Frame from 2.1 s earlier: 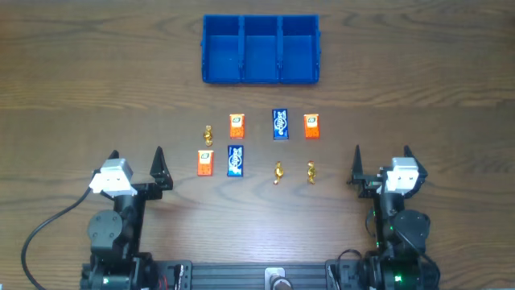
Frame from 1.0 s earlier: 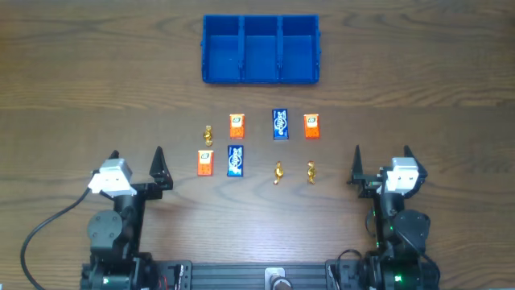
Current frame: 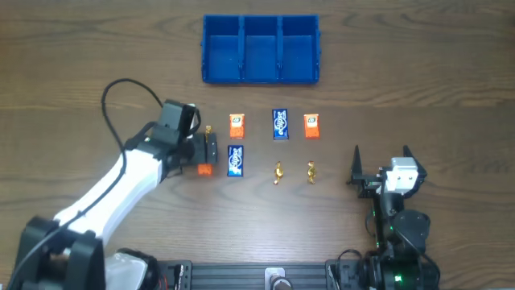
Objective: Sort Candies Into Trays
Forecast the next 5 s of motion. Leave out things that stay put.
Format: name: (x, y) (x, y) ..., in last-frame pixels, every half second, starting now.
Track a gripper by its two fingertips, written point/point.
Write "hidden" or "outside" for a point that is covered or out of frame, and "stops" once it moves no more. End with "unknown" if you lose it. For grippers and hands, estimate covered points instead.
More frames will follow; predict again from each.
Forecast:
orange Tic Tac box: (205, 163) (205, 163) (205, 163) (207, 120) (212, 38) (221, 50) hidden (225, 61) stops
robot's left gripper: (184, 140)/(220, 140) (193, 151)/(227, 153) (204, 155)/(222, 156) (208, 139)/(220, 139) (212, 20)/(226, 19) (212, 24)/(244, 23) (236, 97)/(269, 97) (232, 126)/(261, 125) (239, 125)/(250, 125) (213, 8)/(227, 7) (211, 37)/(243, 37)

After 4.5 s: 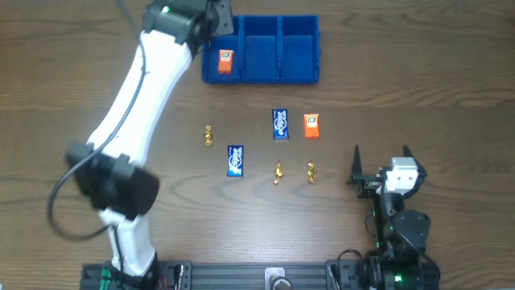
orange Tic Tac box: (311, 126) (311, 126) (311, 126) (311, 126) (311, 126) hidden hidden hidden (225, 58) stops
robot's left gripper: (213, 8)/(227, 7) (211, 37)/(243, 37) (309, 89)/(345, 92) (302, 125)/(332, 124) (312, 126)/(324, 125) (264, 36)/(278, 35) (219, 37)/(232, 38) (206, 36)/(243, 37) (94, 62)/(147, 59) (101, 137)/(149, 136) (117, 143)/(161, 143)

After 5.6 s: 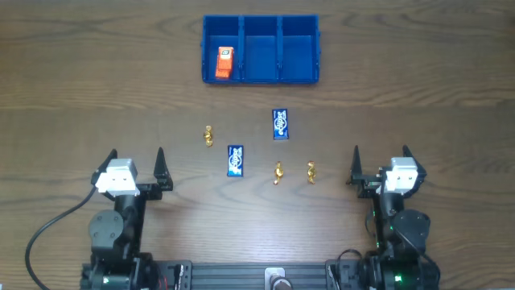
robot's right gripper: (357, 146)/(402, 145) (357, 146)/(402, 144) (308, 110)/(348, 102) (223, 150)/(262, 146) (216, 160)/(252, 159) (231, 161)/(245, 162) (237, 140)/(249, 140) (256, 28)/(268, 29) (255, 37)/(272, 38) (252, 48)/(280, 48) (274, 120)/(299, 121)

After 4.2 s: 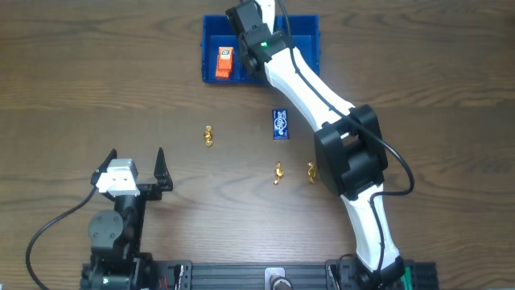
blue Eclipse gum pack: (280, 124) (280, 124) (280, 124) hidden hidden hidden hidden hidden (253, 60) stops
robot's right gripper: (251, 40)/(274, 41) (255, 84)/(282, 82) (272, 122)/(297, 123) (270, 127)/(286, 128) (266, 121)/(278, 121) (252, 31)/(264, 31) (253, 42)/(266, 42) (254, 54)/(275, 54) (191, 112)/(217, 107) (198, 133)/(221, 132) (205, 137)/(212, 137)

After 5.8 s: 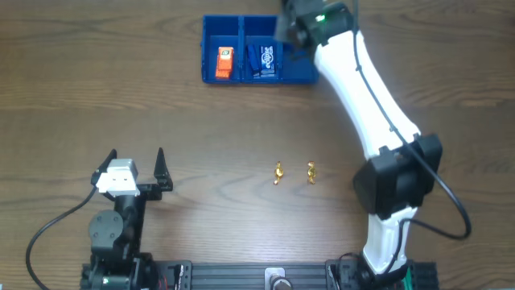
gold-wrapped candy: hidden hidden hidden (294, 62) (294, 62) (294, 62) hidden (295, 65) (298, 72) stops
gold-wrapped candy: (278, 172) (278, 172) (278, 172) (278, 172) (278, 172) hidden hidden hidden hidden (291, 58) (291, 58)
robot's right gripper: (296, 23)/(303, 24) (291, 42)/(304, 43) (268, 69)/(292, 69) (264, 166)/(286, 166) (270, 173)/(289, 175) (274, 171)/(280, 172) (289, 51)/(296, 51) (292, 40)/(306, 41) (299, 67)/(324, 67) (304, 176)/(326, 177) (301, 171)/(322, 172)

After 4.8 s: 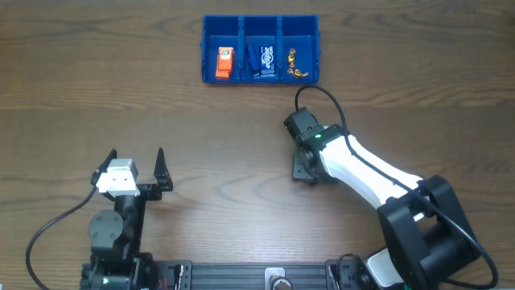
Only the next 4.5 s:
robot's right gripper: (302, 171)/(323, 173) (307, 171)/(313, 172) (308, 162)/(313, 162) (307, 34)/(313, 35) (295, 46)/(314, 46) (349, 74)/(397, 79) (358, 140)/(401, 144) (367, 144)/(410, 148) (362, 145)/(407, 146) (362, 145)/(407, 146)

